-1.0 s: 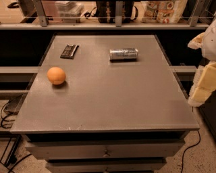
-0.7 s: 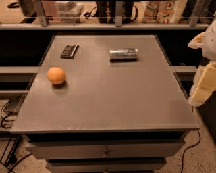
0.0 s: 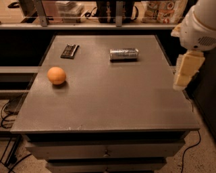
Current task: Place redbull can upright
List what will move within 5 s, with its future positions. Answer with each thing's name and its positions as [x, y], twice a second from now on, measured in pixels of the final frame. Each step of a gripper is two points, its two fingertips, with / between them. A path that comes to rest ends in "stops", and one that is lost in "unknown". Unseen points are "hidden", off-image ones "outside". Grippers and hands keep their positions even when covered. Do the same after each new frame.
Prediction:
robot gripper: [178, 88]/[172, 34] [171, 83]/[164, 32] [163, 78]/[155, 29] [152, 72]/[144, 29] [135, 64]/[130, 32] [134, 64]/[130, 34] [128, 66]/[125, 37] [127, 65]/[124, 40] [128, 65]/[125, 42] [127, 61]/[124, 47] [126, 59]/[124, 49]

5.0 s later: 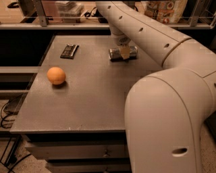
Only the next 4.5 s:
silver Red Bull can: [123, 53] [124, 50] [124, 41] [124, 34] [123, 30] [123, 35] [123, 41] [121, 46] [120, 50] [120, 52]
robot gripper: [126, 59]/[124, 49] [126, 56]/[125, 47] [126, 48]/[124, 38] [125, 41]/[123, 31] [124, 39]/[122, 29] [122, 44]/[121, 35] [120, 49]/[120, 40] [118, 54]/[119, 45] [117, 57]/[118, 48] [117, 58]/[118, 49]

